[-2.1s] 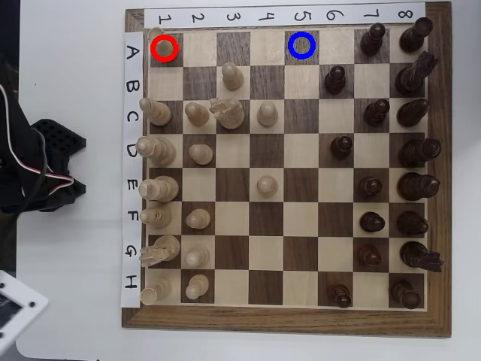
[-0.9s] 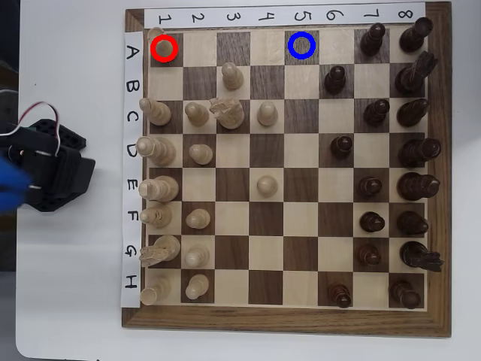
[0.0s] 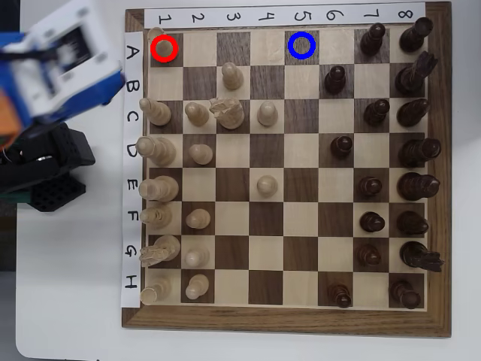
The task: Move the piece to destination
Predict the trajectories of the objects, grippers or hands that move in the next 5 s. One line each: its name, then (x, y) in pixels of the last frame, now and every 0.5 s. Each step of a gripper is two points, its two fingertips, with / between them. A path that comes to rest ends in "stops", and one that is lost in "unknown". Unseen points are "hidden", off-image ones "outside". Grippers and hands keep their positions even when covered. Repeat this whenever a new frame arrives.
gripper: (131, 67)/(131, 67) (132, 48)/(132, 48) (120, 38)/(125, 45) (120, 35)/(134, 53) (130, 38)/(147, 60) (143, 38)/(159, 61) (134, 27)/(151, 47) (131, 28)/(148, 46) (143, 30)/(160, 49) (147, 23)/(163, 43) (150, 26)/(166, 45)

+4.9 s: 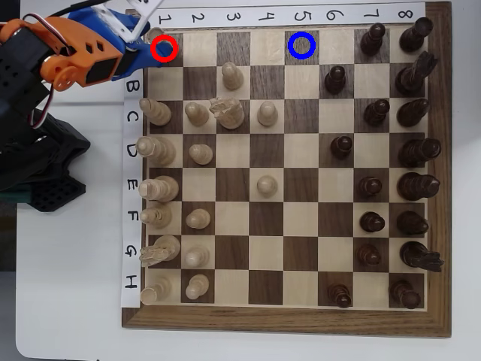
white wooden rook: (160, 42) (160, 42) (160, 42) (160, 42) (158, 37) (154, 26) (175, 16) (218, 13) (267, 14) (298, 31) (301, 42)
gripper: (150, 24)/(166, 43) (152, 23)/(168, 43) (153, 26)/(165, 40) (156, 29)/(161, 36) (152, 36)/(157, 43) (148, 22)/(154, 30) outside/(168, 7) outside/(234, 3) outside (303, 8)/(305, 18) (305, 25)/(307, 34)

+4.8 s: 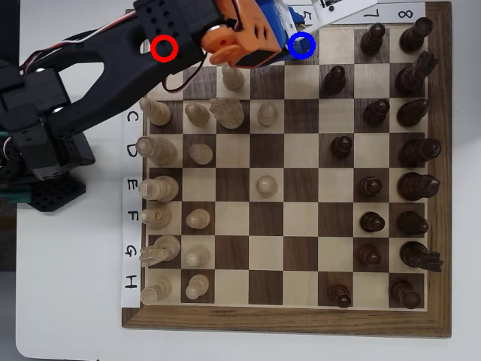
gripper: (305, 23)/(307, 32) (306, 24)/(308, 34) (308, 12)/(311, 22) (311, 15)/(313, 24) (315, 24)/(317, 33) (315, 24)/(317, 33) (312, 28)/(314, 37) (312, 28)/(314, 38) (308, 21)/(316, 48) (305, 10)/(313, 38) outside

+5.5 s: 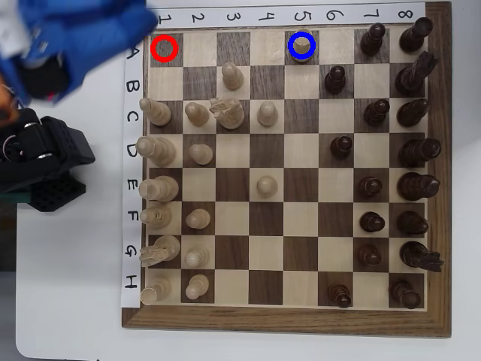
gripper: outside (140, 172)/(140, 172) (106, 316)/(106, 316) outside (38, 339)/(38, 339) (47, 309)/(47, 309) (49, 291)/(49, 291) (44, 290)/(44, 290) stops

